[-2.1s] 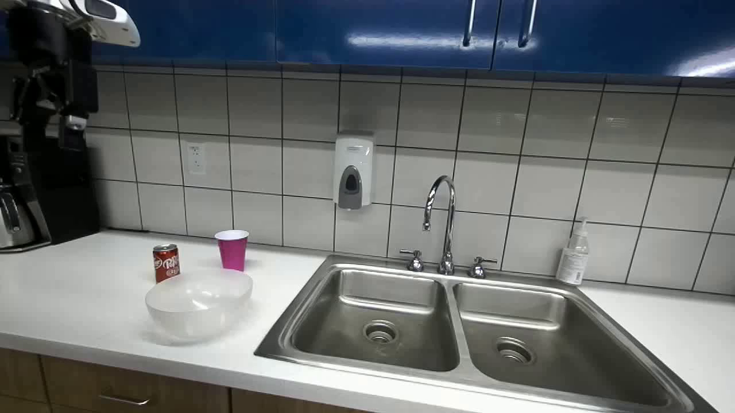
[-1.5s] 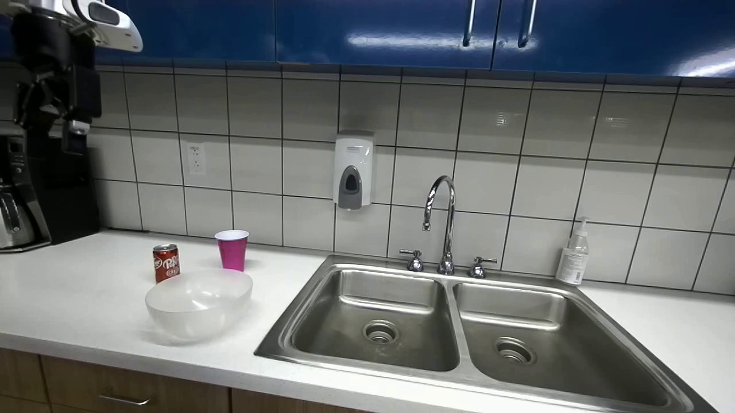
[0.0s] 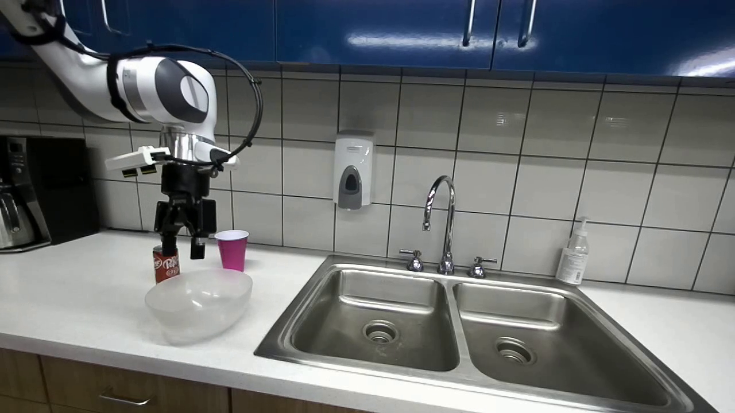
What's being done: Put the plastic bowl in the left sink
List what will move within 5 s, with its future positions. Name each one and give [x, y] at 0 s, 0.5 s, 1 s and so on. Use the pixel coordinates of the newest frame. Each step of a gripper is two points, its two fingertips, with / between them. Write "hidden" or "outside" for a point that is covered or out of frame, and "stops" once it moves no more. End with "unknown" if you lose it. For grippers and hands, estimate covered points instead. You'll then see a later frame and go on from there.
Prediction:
gripper: [199, 259]/[169, 257] [213, 269]/[184, 266] [242, 278]/[213, 277] [254, 288]/[226, 286] [256, 293]/[227, 291] [255, 298]/[225, 295] [254, 302]/[223, 299] [253, 300]/[222, 297] [253, 300]/[221, 296] [256, 299]/[223, 294] [251, 302]/[230, 299]

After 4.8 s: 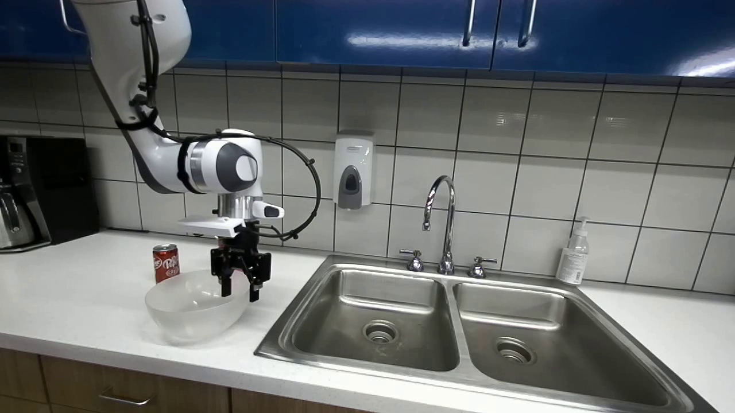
translucent plastic bowl: [199, 304] [201, 297] [202, 295] [203, 291] [211, 284] [231, 277] [251, 270] [282, 267] [311, 272] [338, 279] [359, 284]
gripper: [254, 300]/[227, 296] [246, 302]/[237, 301] [244, 298]/[242, 298] [247, 289]/[244, 289] [246, 276]/[244, 275] [260, 268]/[257, 267] [284, 267]/[283, 266] [312, 269]/[310, 268] [341, 274]/[339, 273] [366, 284]/[364, 283] [387, 288]/[386, 287]

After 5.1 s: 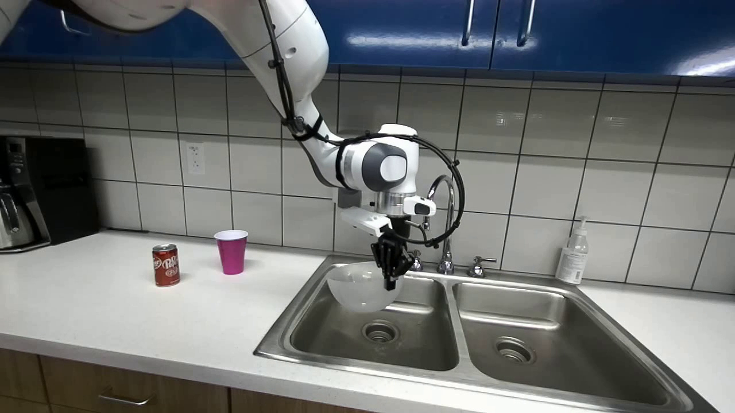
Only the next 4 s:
translucent plastic bowl: [364, 286] [365, 304] [363, 324] [367, 330] stops
gripper: [391, 291]/[389, 290] [390, 312]/[389, 311] [389, 330]/[387, 329] [391, 339]/[389, 338] [395, 340]/[387, 334] [399, 328]/[379, 314] [392, 306]/[370, 291] [363, 293]/[340, 279] [311, 286]/[284, 276]

